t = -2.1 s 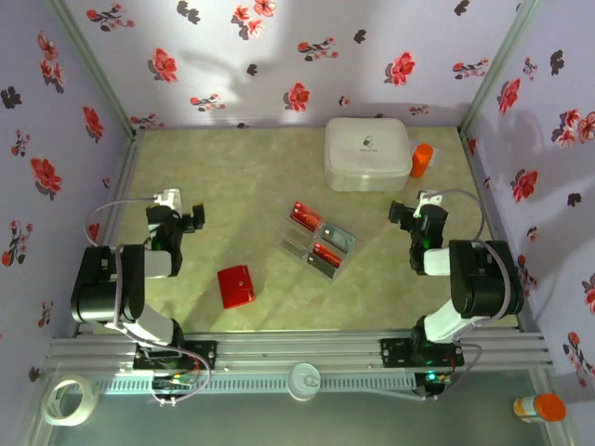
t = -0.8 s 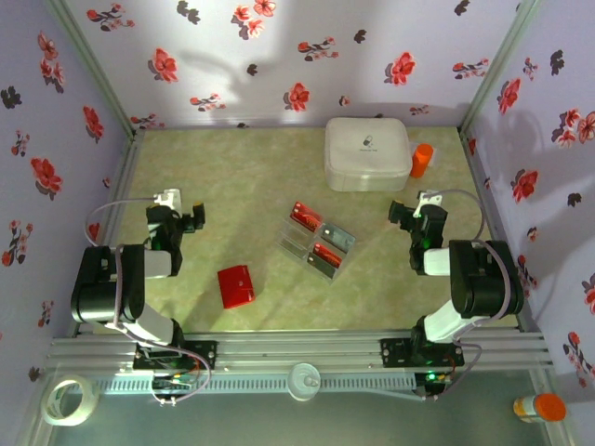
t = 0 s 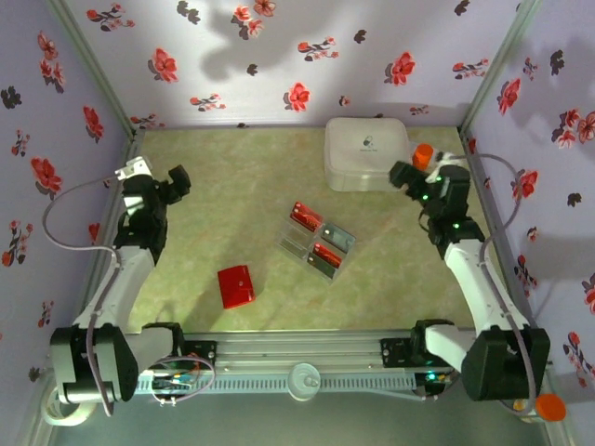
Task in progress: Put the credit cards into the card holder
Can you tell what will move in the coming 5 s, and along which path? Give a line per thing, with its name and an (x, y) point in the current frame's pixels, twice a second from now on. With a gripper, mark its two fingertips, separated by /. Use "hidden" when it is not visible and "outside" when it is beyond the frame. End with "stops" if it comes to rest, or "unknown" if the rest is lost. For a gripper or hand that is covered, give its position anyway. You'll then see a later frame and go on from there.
clear card stand with credit cards: (316, 242) (316, 242) (316, 241) (316, 241) (325, 230) (340, 213) (344, 205) stops
robot's left gripper: (144, 184)/(176, 169) (168, 207)/(199, 192) (169, 215)/(200, 199) (168, 216)/(199, 201) (168, 216)/(199, 201) (168, 216)/(198, 201) (171, 220)/(201, 205) (177, 240)/(206, 224) (179, 254)/(209, 238) stops
robot's right gripper: (399, 166)/(426, 179) (312, 263)/(336, 257) (278, 284)/(302, 275) (271, 278)/(295, 268) (281, 262)/(305, 255) (300, 237)/(324, 232) (300, 229)/(324, 224) (270, 249)/(291, 249) (254, 278)/(269, 280) (250, 283)/(263, 285) (244, 284)/(255, 286)

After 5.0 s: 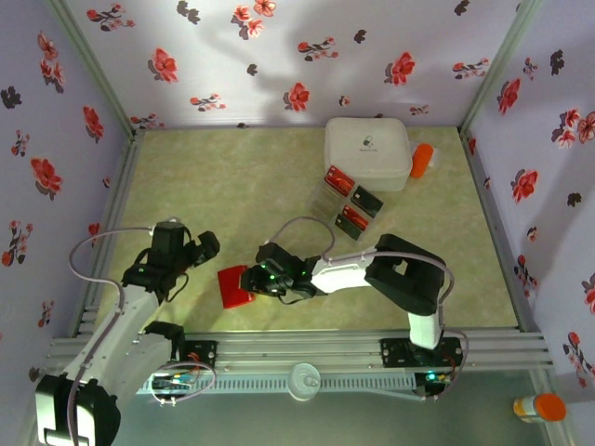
red card holder: (236, 286) (228, 285) (246, 260) (286, 219) (288, 220) (285, 217) (283, 215) (282, 215) stops
robot's left gripper: (182, 256)/(211, 241) (182, 256)/(211, 241) (188, 249)/(216, 234) (227, 217)/(249, 206) (264, 202)/(283, 194) (272, 199)/(286, 191) (274, 201)/(284, 196) (276, 198)/(282, 194) (271, 196)/(277, 192) (276, 201)/(280, 199) (277, 200)/(278, 200)
robot's right gripper: (243, 284)/(255, 286) (241, 284)/(242, 284) (258, 256)/(258, 257) (302, 220)/(302, 220) (303, 220)/(303, 221) (299, 218)/(300, 218) (297, 216)/(297, 216) (296, 215)/(296, 216) (297, 217)/(297, 217) (297, 218)/(297, 218) (306, 217)/(318, 221)

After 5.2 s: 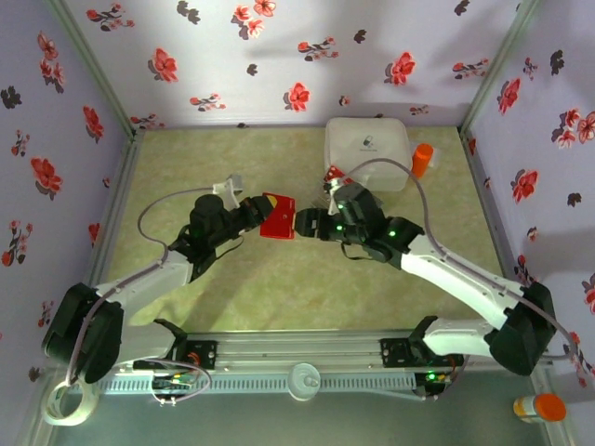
red card holder: (277, 216) (276, 216) (279, 218) (282, 212) (284, 203) (285, 199) stops
robot's left gripper: (274, 201)/(275, 200) (273, 201)/(273, 200) (274, 204)/(275, 203) (275, 201)/(276, 200) (277, 187)/(277, 186) (278, 183)/(278, 182) (278, 183)/(278, 182) (278, 183)/(278, 182) (277, 182)/(277, 181) (277, 180)/(277, 180) (278, 187)/(278, 178)
robot's right gripper: (297, 220)/(315, 222) (278, 225)/(300, 221) (303, 218)/(322, 216) (327, 214)/(349, 217) (295, 212)/(312, 219) (300, 195)/(305, 199) (300, 196)/(303, 199) (297, 195)/(300, 199) stops

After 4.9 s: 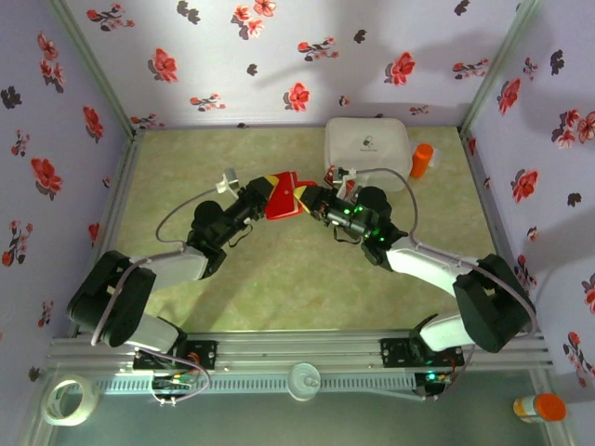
red card holder: (284, 195) (291, 207) (299, 220) (298, 229) (292, 251) (289, 264) stops
robot's left gripper: (278, 184)/(278, 179) (266, 198)/(269, 182) (268, 188)/(299, 185) (257, 210)/(292, 219) (239, 238)/(272, 248) (237, 253)/(268, 262) (237, 254)/(269, 264) (237, 254)/(269, 264) (237, 254)/(269, 264) (237, 256)/(268, 265) (260, 233)/(293, 238)
robot's right gripper: (295, 192)/(295, 193) (303, 205)/(304, 206) (310, 218)/(310, 218) (315, 225)/(315, 225) (313, 242)/(314, 243) (311, 260)/(311, 260) (308, 259)/(315, 264) (316, 247)/(325, 250) (316, 255)/(319, 256) (324, 262)/(325, 262) (324, 262)/(325, 262)

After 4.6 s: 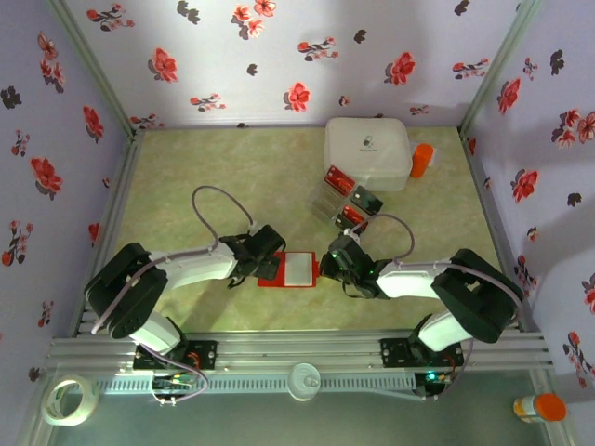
robot's left gripper: (237, 255)/(269, 265) (267, 233)/(300, 236) (277, 258)/(306, 256) (266, 269)/(294, 267) (263, 268)/(292, 268) (260, 269)/(290, 269) (265, 260)/(295, 262) (259, 266)/(289, 270) stops
robot's right gripper: (324, 262)/(325, 262) (324, 262)/(325, 262) (323, 262)/(324, 262) (323, 262)/(324, 262) (319, 260)/(320, 260) (308, 257)/(309, 257) (312, 265)/(312, 265) (317, 267)/(317, 267) (311, 257)/(311, 258) (302, 253)/(302, 254) (298, 256)/(298, 256)

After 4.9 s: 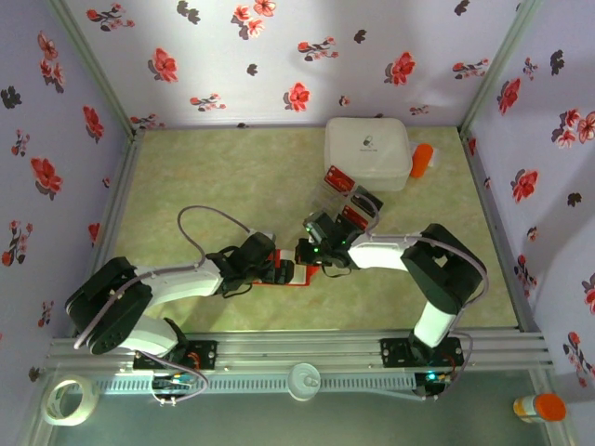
robot's left gripper: (259, 265)/(288, 269) (259, 264)/(287, 267) (265, 263)/(283, 266) (267, 263)/(284, 265) (265, 263)/(290, 266) (252, 254)/(282, 256) (229, 256)/(260, 253) (227, 262)/(258, 259) (227, 266)/(258, 264) (236, 257)/(267, 258) (236, 260)/(267, 261)
robot's right gripper: (298, 256)/(299, 256) (296, 256)/(296, 256) (292, 255)/(298, 256) (288, 249)/(301, 251) (281, 247)/(293, 251) (273, 244)/(284, 249) (258, 246)/(270, 252) (257, 246)/(269, 252) (263, 246)/(274, 252) (271, 238)/(282, 244) (311, 226)/(326, 229)

